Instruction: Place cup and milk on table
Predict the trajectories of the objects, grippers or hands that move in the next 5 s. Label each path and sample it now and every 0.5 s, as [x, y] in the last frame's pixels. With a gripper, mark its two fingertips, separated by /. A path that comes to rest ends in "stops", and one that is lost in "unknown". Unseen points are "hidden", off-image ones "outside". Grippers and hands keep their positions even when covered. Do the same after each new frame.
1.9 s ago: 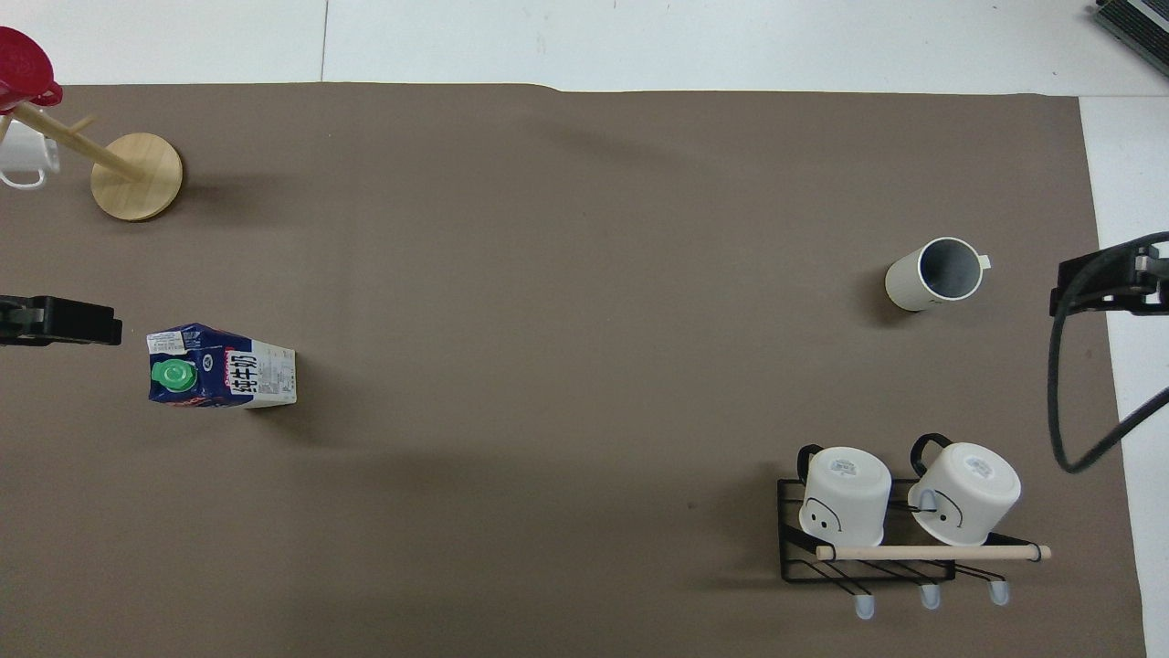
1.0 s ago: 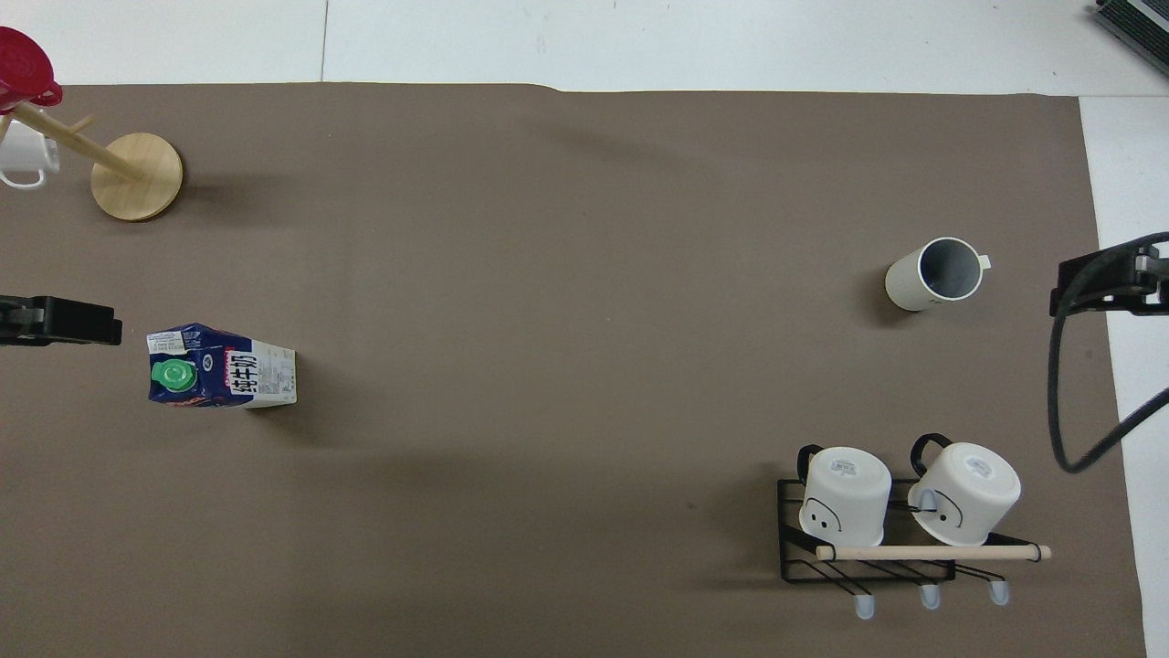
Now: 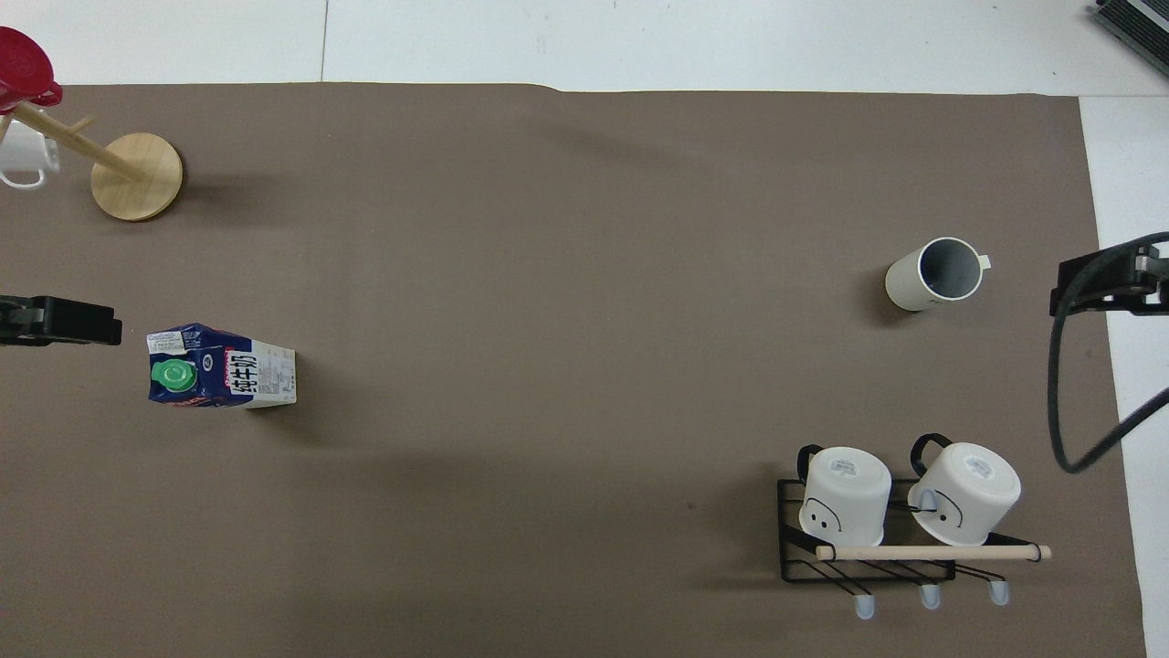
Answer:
robot's right gripper: outside/[1062, 303] outside/[1062, 303] outside/[1062, 303] outside/[1062, 303] outside/[1062, 303] outside/[1062, 303] outside/[1062, 303] outside/[1070, 303] outside/[1110, 297] [1167, 290]/[1070, 277] [1037, 265]/[961, 259]

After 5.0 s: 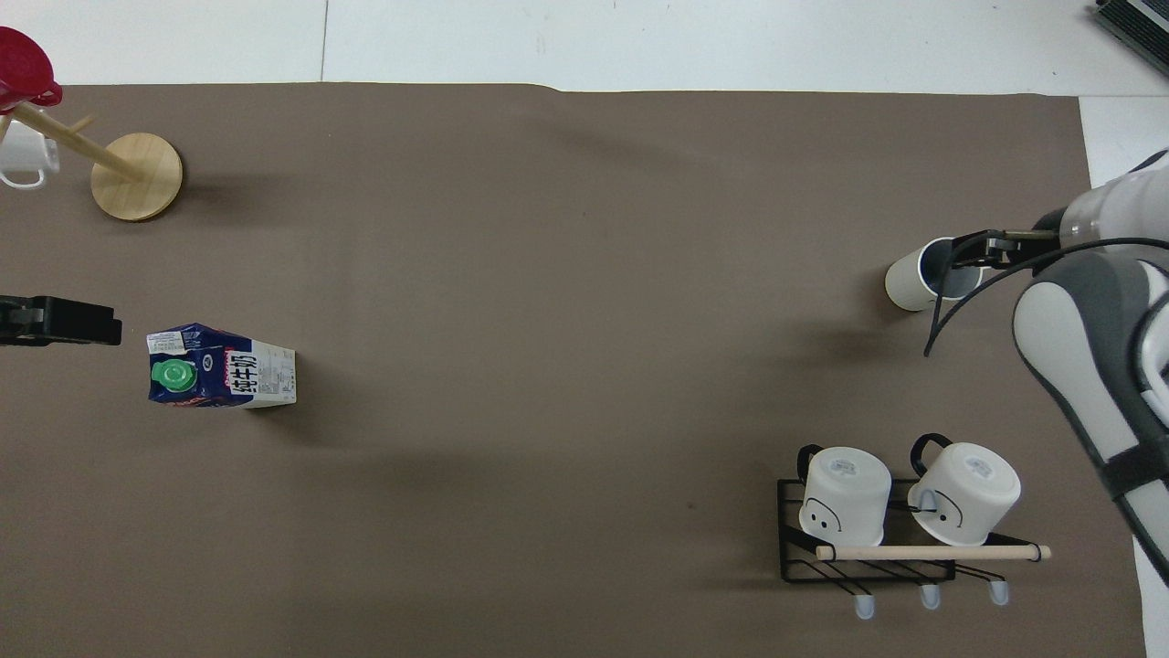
white cup with grey interior: [935, 274] [935, 274] [930, 272] [894, 258] [781, 262] [711, 285] hidden hidden hidden hidden [537, 342]
robot's left gripper: [106, 330]/outside [113, 330]/[6, 331] [106, 330]/outside [107, 336]/[1, 338] [154, 360]/[57, 361] [197, 374]/[111, 374] [214, 372]/[131, 371] [206, 368]/[154, 366] [200, 368]/[158, 365] [190, 363]/[148, 360] [188, 355]/[146, 356]
robot's right gripper: [1040, 266]/[963, 259] [971, 263]/[905, 260] [936, 268]/[906, 267] [885, 245]/[881, 245] [752, 248]/[749, 248] [671, 276]/[668, 275] [577, 316]/[573, 315] [528, 345]/[524, 344] [525, 333]/[523, 332] [528, 328]/[517, 324] [551, 316]/[502, 298]

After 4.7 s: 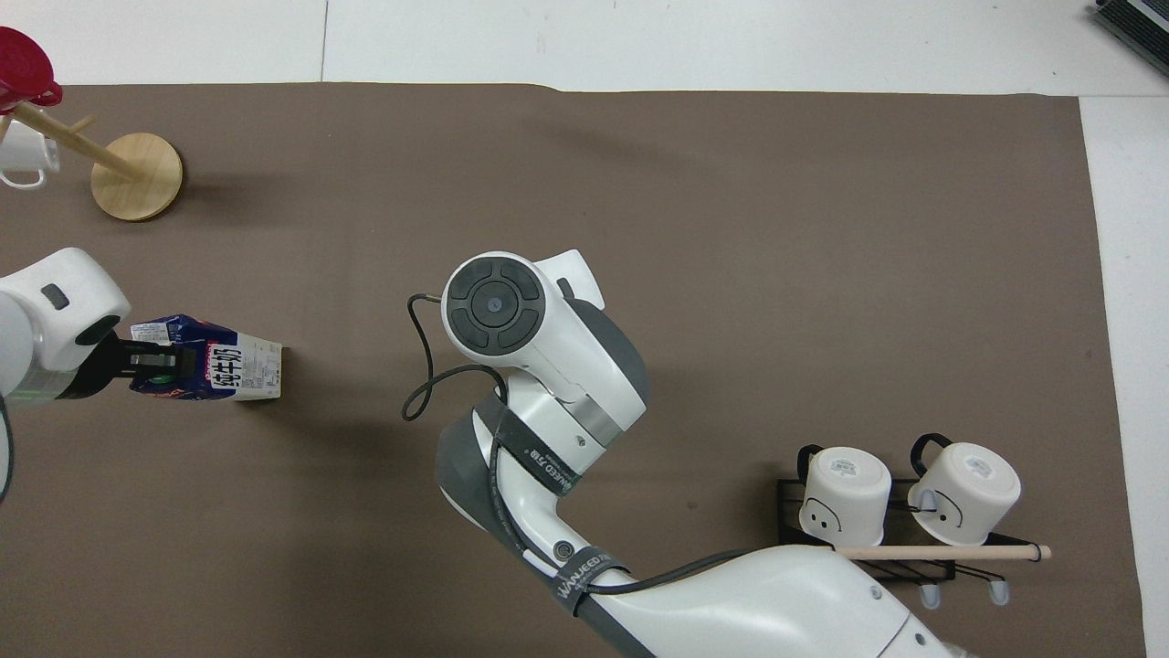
blue milk carton with green cap: [205, 360] [234, 351] [336, 348] [423, 353] [442, 353] stops
robot's left gripper: [185, 360]/[142, 358] [213, 348]/[170, 351] [327, 347]/[284, 355] [423, 347]/[382, 354] [438, 350]/[395, 356] [440, 343]/[396, 349] [450, 337]/[389, 347] [442, 317]/[362, 332] [289, 330]/[199, 336] [179, 323]/[84, 336] [175, 323]/[79, 336]
robot's right gripper: [532, 328]/[514, 322] [588, 284]/[517, 253] [771, 242]/[692, 203] [992, 255]/[899, 222] [1099, 265]/[998, 237] [1126, 277]/[1021, 251] [1113, 287]/[1007, 264] stops

